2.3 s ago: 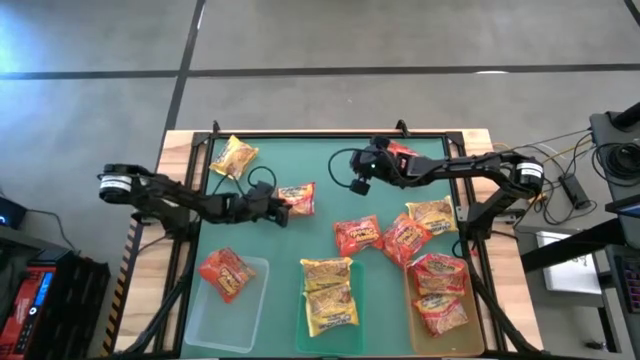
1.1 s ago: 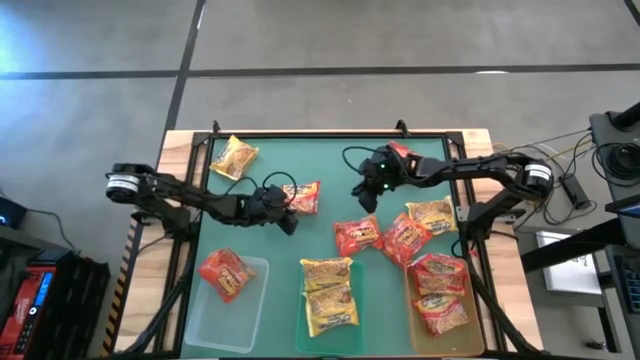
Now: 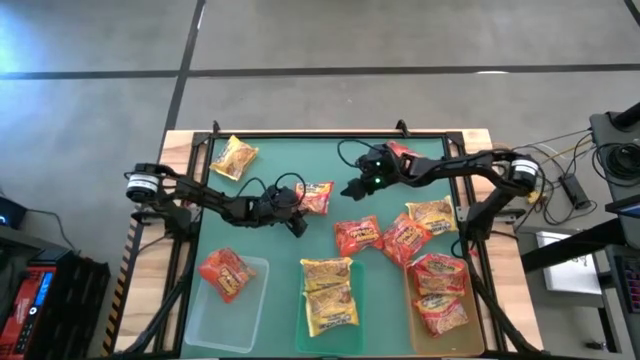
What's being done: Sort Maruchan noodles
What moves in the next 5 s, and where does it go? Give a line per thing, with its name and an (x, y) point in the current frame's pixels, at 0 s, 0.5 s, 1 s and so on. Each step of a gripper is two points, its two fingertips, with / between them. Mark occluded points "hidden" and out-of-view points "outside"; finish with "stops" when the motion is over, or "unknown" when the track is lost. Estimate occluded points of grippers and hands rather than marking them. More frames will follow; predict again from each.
red and yellow noodle packet: (313, 197) (315, 198) (316, 196) (317, 194) (316, 195) (317, 196) (318, 195) (320, 196) (326, 195) (322, 202) (335, 216)
robot's left gripper: (300, 206)/(306, 212) (302, 205)/(308, 212) (307, 204)/(312, 210) (307, 204)/(313, 210) (307, 203)/(313, 209) (309, 202)/(314, 208) (311, 200)/(317, 206) (313, 199)/(319, 205) (322, 201)/(328, 207) (302, 197)/(308, 202) (296, 197)/(302, 202)
robot's right gripper: (342, 193)/(346, 191) (331, 193)/(336, 193) (329, 194)/(334, 194) (328, 191)/(333, 190) (326, 194)/(332, 193) (325, 192)/(331, 190) (324, 194)/(330, 191) (324, 195)/(330, 192) (327, 195)/(333, 192) (327, 194)/(330, 193) (327, 195)/(328, 195)

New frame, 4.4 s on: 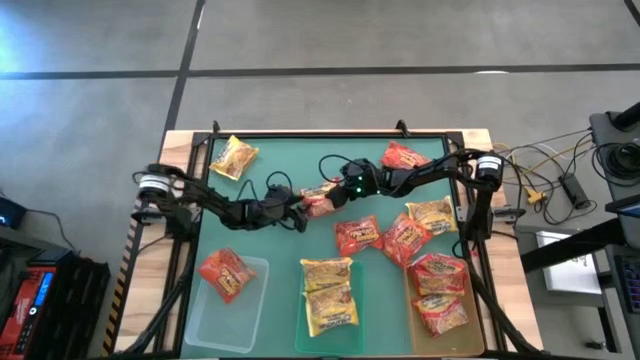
red and yellow noodle packet: (319, 199) (333, 213) (346, 227) (369, 246) (429, 286) (444, 299) stops
robot's left gripper: (306, 198)/(312, 203) (296, 198)/(302, 203) (294, 192)/(299, 198) stops
robot's right gripper: (327, 196)/(331, 193) (326, 195)/(328, 194) (332, 192)/(332, 192) (371, 240)/(371, 240) (429, 286)/(429, 286) (448, 289)/(449, 288) (413, 264)/(416, 259) (402, 198)/(406, 193) (397, 183)/(403, 173) (399, 171)/(406, 161) (402, 170)/(406, 163)

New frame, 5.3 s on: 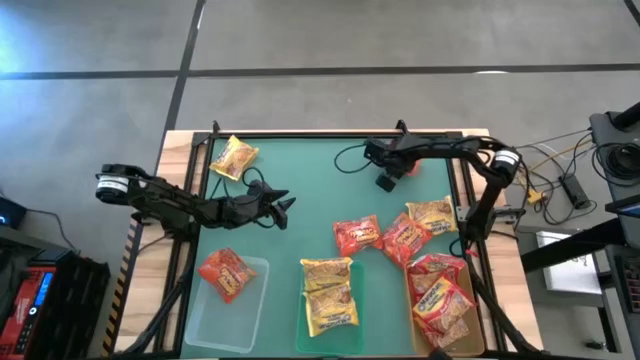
orange-red noodle packet: (402, 158) (364, 186) (343, 203) (335, 208) (331, 211) (331, 211) (331, 209) (287, 247) (241, 291) (232, 294) (236, 301)
robot's left gripper: (290, 192)/(295, 198) (297, 202)/(301, 208) (302, 198)/(306, 210) (316, 195)/(319, 213) (331, 201)/(332, 219) (336, 206)/(337, 218) (331, 210)/(332, 217) (291, 237)/(293, 243) (233, 297)/(237, 303) (217, 288)/(225, 297) (220, 231)/(231, 239)
robot's right gripper: (398, 169)/(398, 168) (364, 190)/(364, 190) (351, 204)/(351, 204) (343, 209)/(343, 209) (338, 211)/(338, 211) (341, 212)/(341, 212) (356, 208)/(355, 199) (366, 197)/(366, 187) (368, 185)/(368, 175) (369, 180)/(372, 170) (369, 180)/(371, 170)

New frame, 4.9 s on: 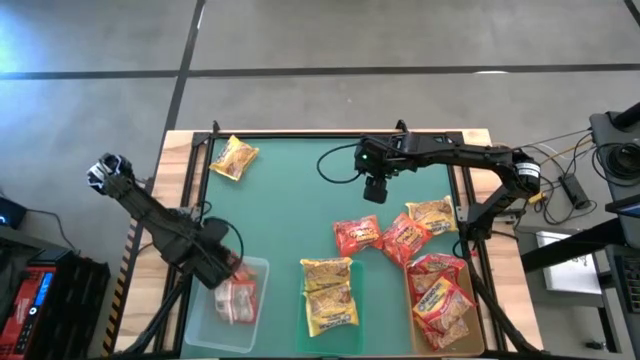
yellow noodle packet: (234, 158) (234, 158) (234, 158) (234, 158) (234, 158) (234, 158) (234, 158) (237, 163) (266, 187) (279, 196) (298, 196)
robot's left gripper: (212, 244)/(223, 252) (219, 185)/(230, 189) (226, 148)/(235, 150) (227, 153)/(232, 154) (247, 164)/(250, 165) (256, 151)/(258, 152) (233, 153)/(235, 154) (239, 166)/(241, 167) (274, 188)/(275, 189) (258, 200)/(259, 201) (290, 198)/(291, 199)
robot's right gripper: (369, 180)/(371, 170) (364, 178)/(366, 168) (361, 176)/(364, 166) (361, 176)/(364, 166) (361, 177)/(364, 166) (361, 177)/(364, 166) (364, 179)/(366, 169) (366, 182)/(368, 172) (366, 182)/(368, 172) (363, 189)/(364, 179) (356, 201)/(358, 192)

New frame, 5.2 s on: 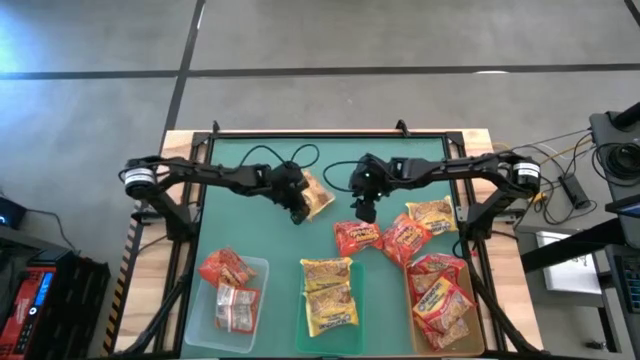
yellow noodle packet: (311, 196) (312, 195) (312, 195) (314, 205) (320, 209) (325, 209) (330, 210) stops
robot's left gripper: (308, 207)/(309, 208) (293, 189)/(294, 190) (292, 198)/(294, 200) (296, 212)/(297, 214) (305, 213)/(306, 215) (315, 214)/(316, 215) (316, 214)/(317, 216) (316, 214)/(318, 215) (315, 208)/(316, 209) (313, 208)/(314, 209) (300, 207)/(302, 208)
robot's right gripper: (351, 205)/(353, 197) (345, 202)/(347, 193) (343, 190)/(346, 181) (345, 182)/(349, 176) (339, 194)/(343, 189) (340, 197)/(345, 191) (337, 208)/(343, 202) (326, 218)/(331, 212) stops

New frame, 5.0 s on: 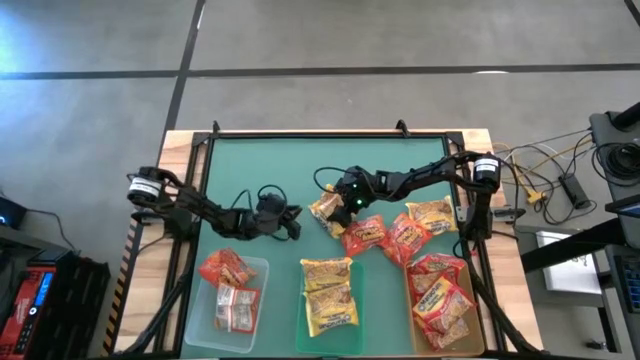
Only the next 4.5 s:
yellow noodle packet: (331, 211) (329, 211) (330, 211) (325, 210) (333, 270) (330, 293) (322, 289) stops
robot's right gripper: (327, 219)/(332, 212) (328, 218)/(330, 215) (328, 219)/(330, 216) (324, 218)/(325, 215) (334, 278)/(332, 272) (334, 292)/(331, 281) (349, 263)/(350, 248) (369, 248)/(369, 232) (365, 245)/(366, 230) (363, 240)/(364, 229)

